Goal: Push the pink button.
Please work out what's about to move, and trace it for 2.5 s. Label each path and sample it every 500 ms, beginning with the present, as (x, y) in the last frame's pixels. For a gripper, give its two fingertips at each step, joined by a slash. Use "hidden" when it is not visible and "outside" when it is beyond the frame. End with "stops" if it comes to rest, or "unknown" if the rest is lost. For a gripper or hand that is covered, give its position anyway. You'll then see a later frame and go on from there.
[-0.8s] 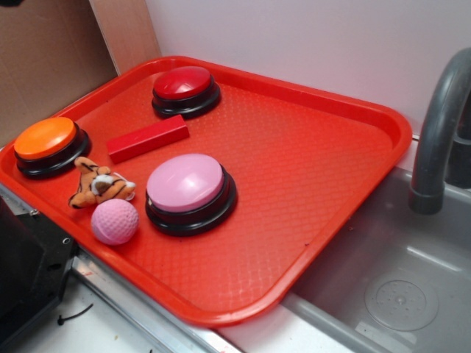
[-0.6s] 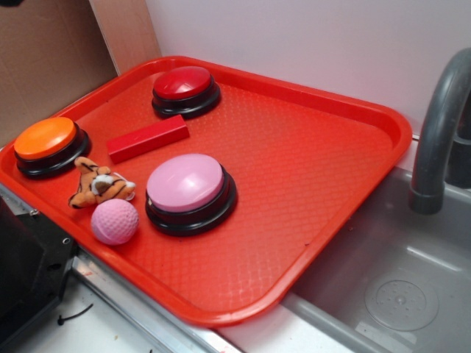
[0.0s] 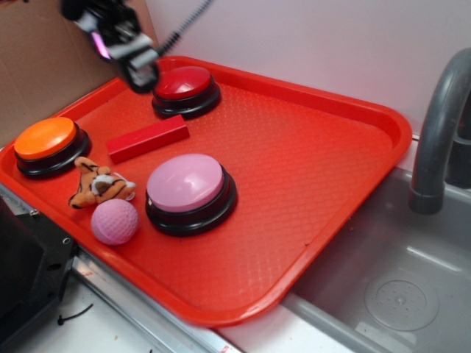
robot's right gripper: (121, 64)/(148, 84) (197, 136)/(215, 168) (206, 152)/(220, 189) (193, 101)/(206, 139) (186, 68)/(198, 103) (163, 35)/(178, 69)

